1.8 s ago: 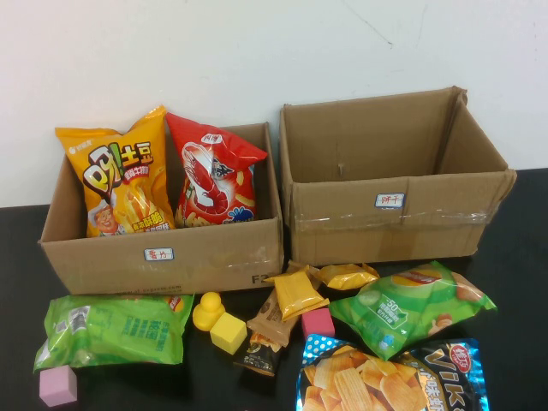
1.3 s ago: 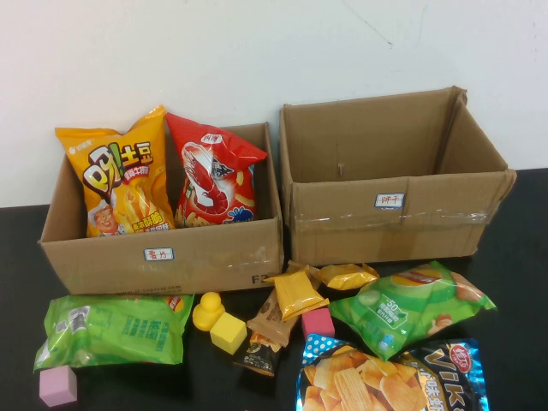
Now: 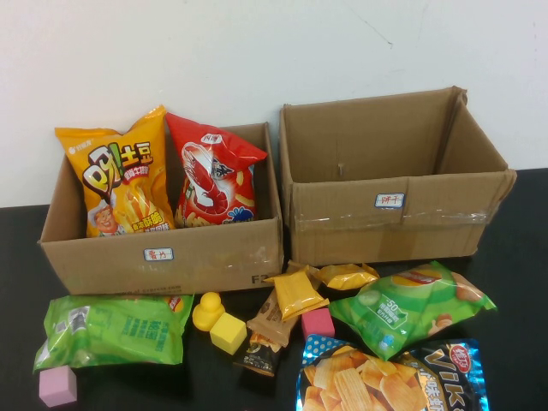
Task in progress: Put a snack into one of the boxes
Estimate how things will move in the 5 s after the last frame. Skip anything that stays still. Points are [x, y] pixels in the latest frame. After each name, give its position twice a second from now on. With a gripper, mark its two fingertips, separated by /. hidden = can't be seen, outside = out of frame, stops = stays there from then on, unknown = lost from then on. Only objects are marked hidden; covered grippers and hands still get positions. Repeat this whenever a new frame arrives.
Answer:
robot's left gripper: outside outside outside [1, 190]/[1, 190] outside outside outside [11, 282]/[15, 286] [122, 252]/[142, 312] [158, 292]/[168, 347] [141, 286]/[157, 332]
robot's right gripper: outside outside outside outside outside [536, 356]/[536, 356] [521, 316]/[521, 316] [520, 309]/[520, 309] [509, 313]/[509, 313] stops

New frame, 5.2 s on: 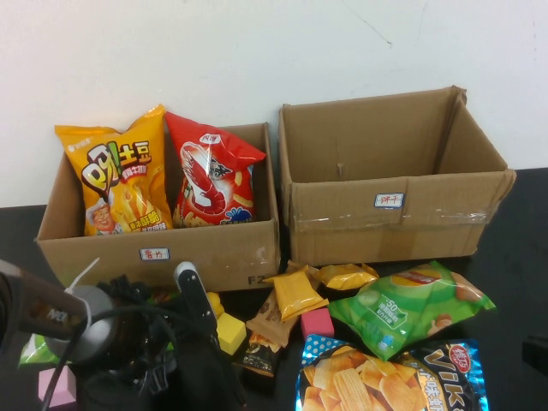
green Lay's chip bag: [104, 327] [86, 353] [158, 210] [124, 144] [153, 136] [179, 169] [207, 197] [212, 202] stops
small black snack packet: [261, 348] [261, 348] [247, 382] stops
light pink cube: [58, 385] [77, 402] [90, 401] stops
small yellow snack packet: [296, 294] [297, 298] [302, 310] stops
robot's left gripper: [137, 275]/[156, 317] [133, 253]/[144, 263] [150, 122]/[166, 131] [98, 50]/[110, 56] [124, 42]/[130, 45] [122, 119]/[142, 121] [112, 16]/[130, 26] outside outside outside outside
robot's right gripper: [507, 316]/[507, 316] [507, 318]/[507, 318] [505, 317]/[505, 317] [503, 319]/[503, 319] [491, 339]/[491, 339] [485, 348]/[485, 348] [482, 352]/[482, 352] [488, 316]/[488, 316] [476, 209]/[476, 209] [341, 254]/[341, 254] [245, 346]/[244, 334]

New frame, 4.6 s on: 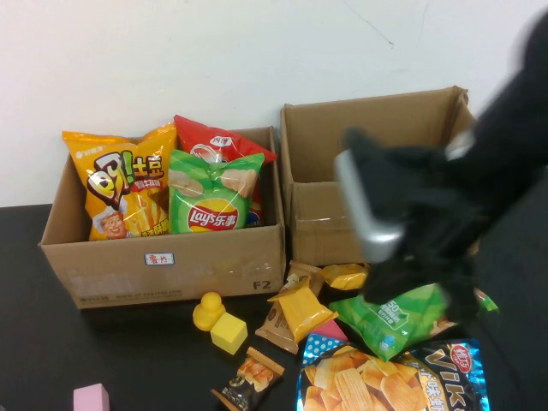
small black snack packet: [247, 382] [247, 382] [247, 382] [246, 384] [250, 374] [276, 195] [344, 108] hidden hidden hidden hidden
robot's right gripper: [326, 259]/[326, 259] [235, 359]/[232, 336] [199, 355]/[213, 315] [207, 373]/[217, 335] [212, 359]/[217, 342] [205, 183]/[213, 165] [324, 85]/[348, 77] [393, 16]/[395, 16] outside outside outside

